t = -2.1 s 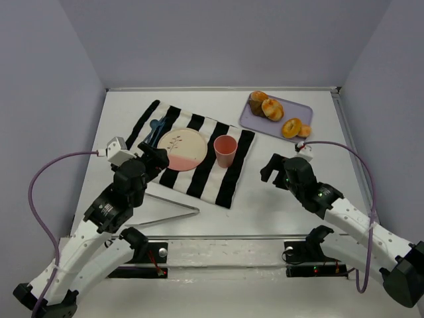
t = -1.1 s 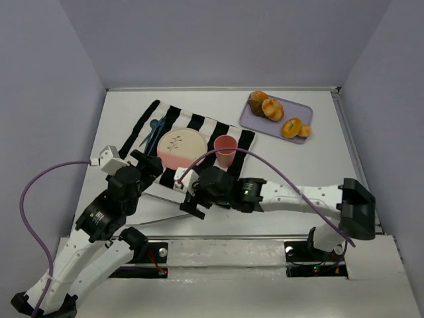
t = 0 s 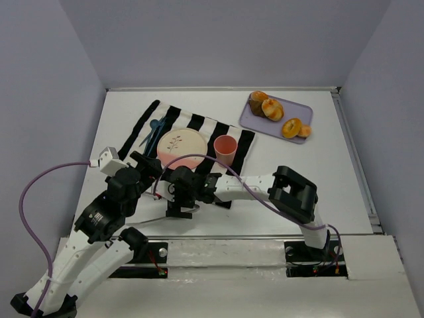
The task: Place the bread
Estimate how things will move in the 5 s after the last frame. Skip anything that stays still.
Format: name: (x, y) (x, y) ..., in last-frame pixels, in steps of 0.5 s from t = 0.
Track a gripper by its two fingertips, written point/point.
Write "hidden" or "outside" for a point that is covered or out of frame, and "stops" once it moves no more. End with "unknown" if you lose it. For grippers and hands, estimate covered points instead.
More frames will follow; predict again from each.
metal tongs: (162, 209) (162, 208) (165, 202) (182, 183) (246, 133) (289, 126) (295, 137) (297, 139) (297, 138) (282, 128) (224, 139)
ring-shaped bagel: (291, 128) (291, 128) (291, 128) (291, 128) hidden hidden (291, 128) (291, 127) (291, 125) (263, 107) (189, 125)
left gripper: (132, 154)/(158, 162) (132, 153)/(157, 161) (129, 152)/(155, 159) (123, 148)/(151, 154) (122, 148)/(151, 153) (135, 144)/(161, 152) (149, 143)/(172, 153) (152, 142)/(175, 153) (151, 142)/(174, 153) (149, 143)/(173, 152) (145, 146)/(170, 155)
right gripper: (190, 216)/(190, 199) (185, 218)/(186, 203) (180, 210)/(181, 200) (190, 192)/(192, 184) (247, 147)/(255, 144) (285, 137)/(294, 137) (292, 141)/(301, 142) (294, 141)/(303, 142) (295, 141)/(303, 141) (283, 135)/(290, 133) (229, 146)/(234, 140)

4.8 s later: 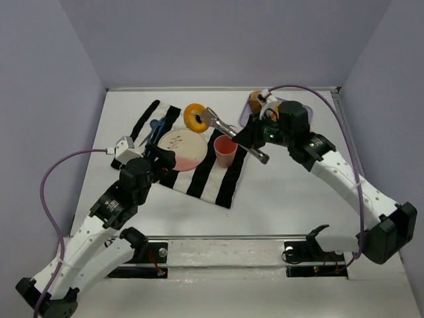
metal tongs: (235, 135) (203, 146) (199, 146) (214, 123) (313, 121) (309, 134) (304, 138) (308, 137) (285, 124) (205, 154) (206, 150)
ring-shaped bagel: (196, 118) (173, 141) (172, 147) stops
small round bun: hidden (303, 131) (303, 131) (303, 131) (303, 131) (303, 131) (303, 131) (309, 128) (274, 102) (176, 142) (185, 140)
left gripper: (148, 144)/(172, 154) (139, 149)/(166, 157) stops
right gripper: (241, 144)/(246, 138) (205, 150)/(208, 144) (199, 150)/(202, 142) (214, 130)/(221, 124) (308, 125)/(318, 126) (305, 134)/(315, 136) (300, 138)/(309, 139) (303, 138)/(312, 138) (285, 131)/(293, 128) (209, 162)/(212, 152) (207, 157)/(211, 149)

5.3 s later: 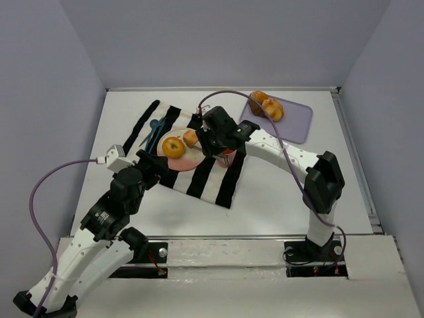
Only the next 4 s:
metal tongs: (207, 148) (203, 147) (218, 128) (253, 133) (238, 161) (194, 187) (178, 205) stops
left gripper: (138, 152)/(165, 159) (139, 152)/(165, 159) (139, 152)/(166, 160) (139, 152)/(166, 160) (135, 153)/(162, 159) (128, 154)/(157, 159) (125, 155)/(154, 159) stops
right gripper: (206, 154)/(211, 146) (204, 152)/(209, 144) (218, 139)/(227, 132) (251, 148)/(263, 143) (242, 175)/(251, 167) (207, 201)/(211, 187) (193, 218)/(198, 203) (202, 204)/(211, 193) (224, 189)/(237, 188)

